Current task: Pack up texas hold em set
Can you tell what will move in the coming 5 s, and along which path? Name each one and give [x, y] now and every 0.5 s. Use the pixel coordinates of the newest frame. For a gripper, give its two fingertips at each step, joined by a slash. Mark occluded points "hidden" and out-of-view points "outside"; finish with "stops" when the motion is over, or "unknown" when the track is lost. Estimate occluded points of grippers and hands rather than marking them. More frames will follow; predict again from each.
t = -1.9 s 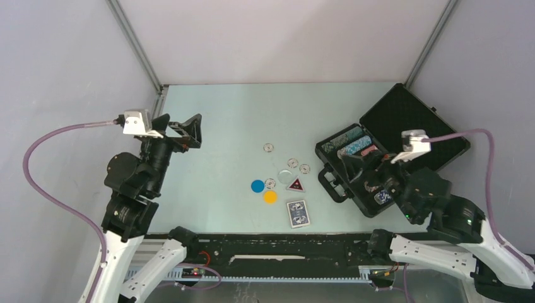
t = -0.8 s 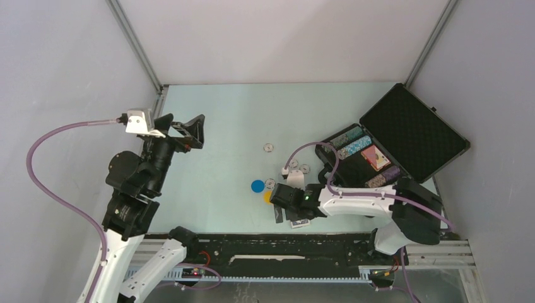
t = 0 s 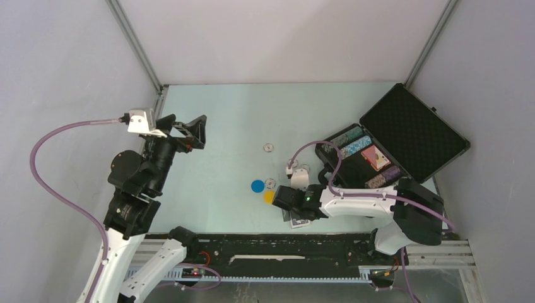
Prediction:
blue-backed card deck: [298, 213] [298, 213] [298, 213] [298, 211] hidden hidden [355, 168] stops
robot's left gripper: [176, 114]/[205, 114] [177, 114]/[206, 114] [178, 114]/[206, 114] [180, 114]/[208, 114] [182, 114]/[209, 115] [181, 116]/[209, 118] [182, 117]/[209, 120] [183, 117]/[210, 119] [186, 117]/[213, 119] stops
robot's right gripper: [290, 213]/[309, 209] [290, 213]/[307, 210] [288, 214]/[307, 209] [291, 214]/[307, 208] [303, 181]/[320, 174] [341, 157]/[359, 149] [347, 166]/[361, 157] [347, 173]/[361, 163] stops

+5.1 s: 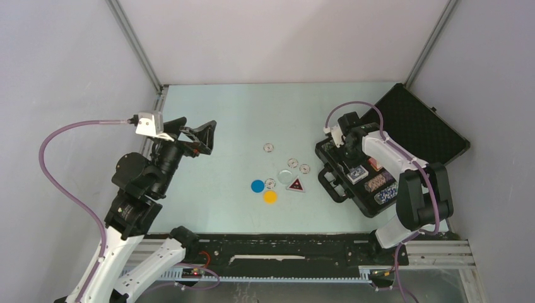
robot's left gripper: [188, 117]/[215, 120] [187, 117]/[215, 120] [187, 117]/[215, 120] [188, 117]/[215, 120] [187, 117]/[214, 120] [188, 117]/[215, 121] [200, 117]/[226, 121] stops
robot's right gripper: [345, 174]/[358, 164] [345, 174]/[359, 164] [342, 166]/[364, 157] [352, 171]/[367, 184] [356, 174]/[361, 181] [348, 169]/[363, 182] [323, 159]/[344, 164] [292, 182]/[313, 176] [288, 187]/[308, 179] [284, 186]/[302, 181] [284, 188]/[303, 183]

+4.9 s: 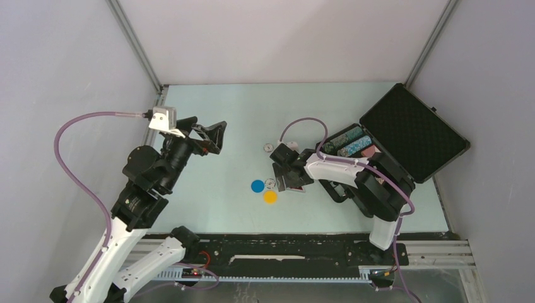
red and black triangular marker: [296, 186] [294, 186] [294, 186] [294, 186] [294, 186] [309, 178] [350, 156] [369, 153] stops
robot's right gripper: [284, 188]/[303, 183] [285, 188]/[301, 184] [285, 188]/[301, 184] [285, 187]/[302, 183] [286, 186]/[301, 183] [287, 183]/[302, 180] [327, 146]/[344, 148] [366, 147]/[381, 152] [366, 149]/[382, 151] [365, 150]/[381, 151] [362, 149]/[385, 151]

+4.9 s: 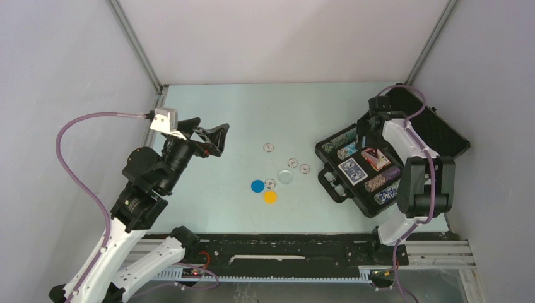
clear round dealer button: [285, 177] [285, 177] [285, 177] [285, 177] [285, 177] [285, 177] [285, 177] [285, 177] [285, 177] [303, 169] [354, 160]
robot's right gripper: [362, 150]/[386, 152] [356, 151]/[378, 155] [354, 156]/[376, 160] [357, 153]/[379, 157] [354, 150]/[377, 153] [294, 165]/[314, 160] [273, 180]/[292, 172] [278, 180]/[296, 172] [278, 179]/[293, 172] [288, 171]/[301, 166] [353, 154]/[368, 157]

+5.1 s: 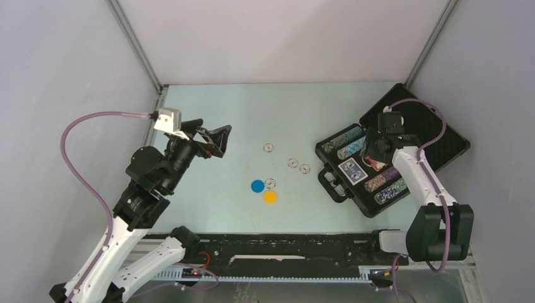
robot's right gripper: [364, 155]/[378, 159] [368, 160]/[382, 165] [371, 160]/[384, 166] [372, 158]/[387, 164] [366, 152]/[387, 158] [297, 171]/[316, 165] [295, 168]/[313, 163] [296, 169]/[313, 165] [296, 168]/[309, 166] stops

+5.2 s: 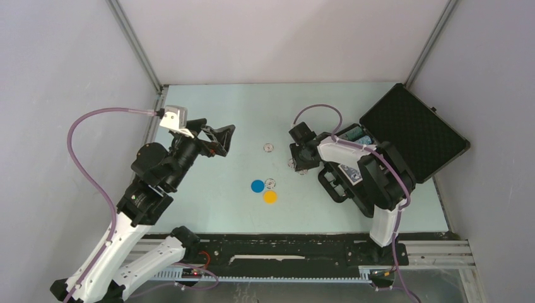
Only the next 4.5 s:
white poker chip: [303, 170] [297, 162] [294, 161] stops
robot's right gripper: [298, 170]/[307, 168] [296, 165]/[304, 164] [289, 161]/[298, 159] [288, 162]/[299, 160] [280, 155]/[296, 151] [263, 146]/[280, 141] [262, 147]/[276, 143] [263, 148]/[276, 144] [264, 148]/[273, 144] [273, 146]/[282, 143]

